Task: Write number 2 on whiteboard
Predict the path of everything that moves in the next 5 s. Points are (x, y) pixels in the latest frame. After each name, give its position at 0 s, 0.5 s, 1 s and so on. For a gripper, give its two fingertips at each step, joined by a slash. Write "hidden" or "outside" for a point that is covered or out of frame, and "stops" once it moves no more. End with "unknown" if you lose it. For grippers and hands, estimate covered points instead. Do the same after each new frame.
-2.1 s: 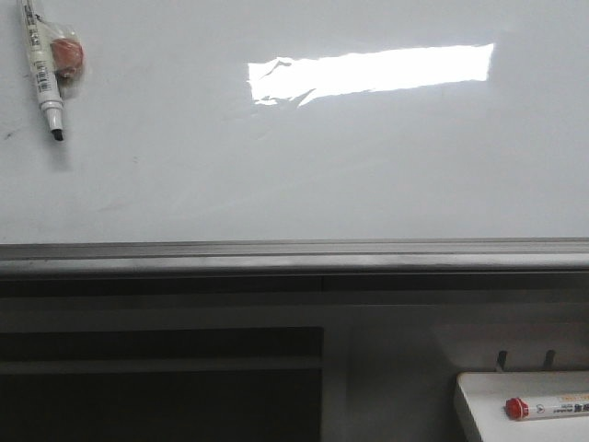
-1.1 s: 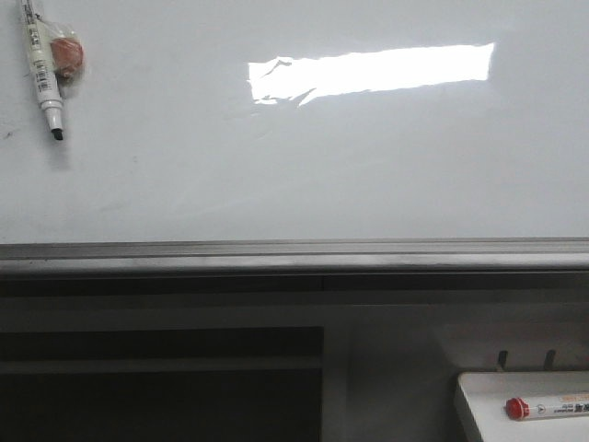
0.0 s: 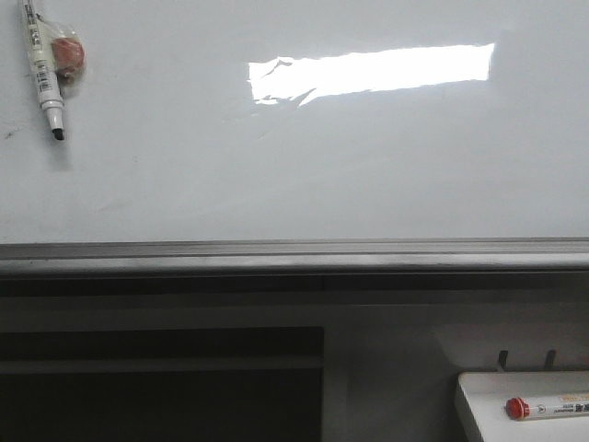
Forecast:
black marker with taped red magnet: (42, 44) (42, 44) (42, 44) (42, 44) hidden hidden hidden hidden hidden hidden (177, 5)

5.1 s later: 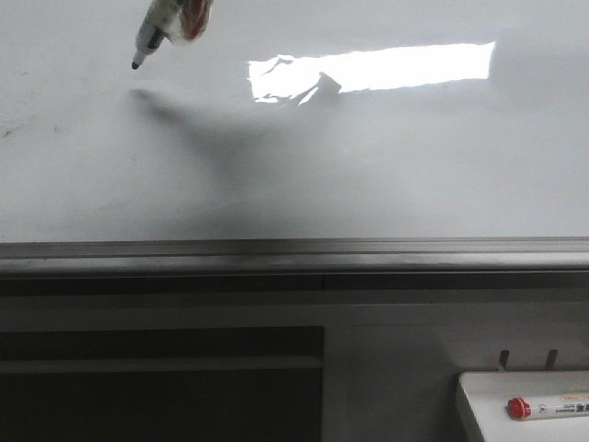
black marker with taped red magnet: (177, 5) (175, 40) (179, 81) (183, 123) (187, 164) (296, 137) (406, 111) hidden hidden hidden hidden
right gripper: outside (168, 24)/(132, 2) (171, 64)/(131, 36) (175, 105)/(131, 71) (179, 145)/(131, 106) (293, 116)/(266, 86) (408, 86)/(402, 66) outside outside outside outside

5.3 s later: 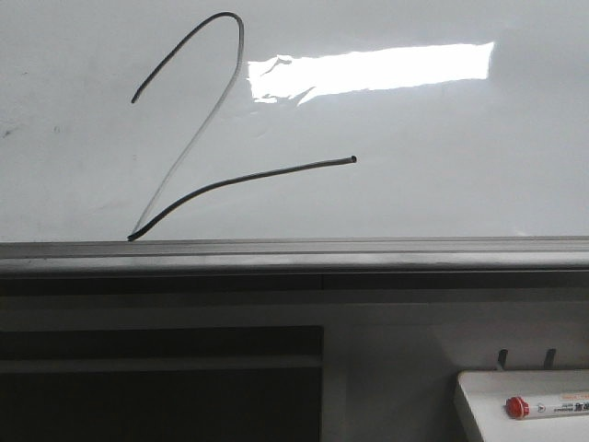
black marker with taped red magnet: hidden hidden hidden hidden hidden (64, 15) (80, 28) (86, 157) stops
left gripper: outside outside outside outside outside (95, 62)/(71, 70) (116, 49)/(89, 58) (133, 39)/(85, 54) (143, 21)/(71, 40) outside outside

